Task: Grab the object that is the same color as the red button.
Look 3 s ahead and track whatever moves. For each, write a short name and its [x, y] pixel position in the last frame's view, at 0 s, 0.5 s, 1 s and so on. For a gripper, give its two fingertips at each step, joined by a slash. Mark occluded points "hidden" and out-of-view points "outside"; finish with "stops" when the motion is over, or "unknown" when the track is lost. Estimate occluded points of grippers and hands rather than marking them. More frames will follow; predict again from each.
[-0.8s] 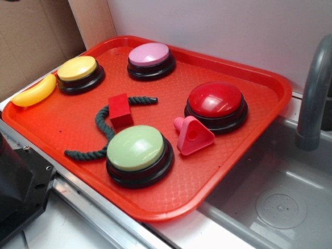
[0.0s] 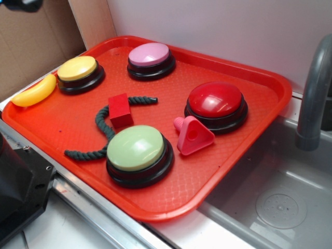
red block: [120, 111] [120, 111] [120, 111] [120, 111] [117, 106] [109, 93] [101, 80]
robot's right gripper: [2, 4]/[32, 8] [34, 41]/[75, 34] [79, 77]/[122, 68] [97, 102]/[137, 92] [104, 119]/[143, 112] [111, 120]/[142, 114] [97, 89]/[126, 87]

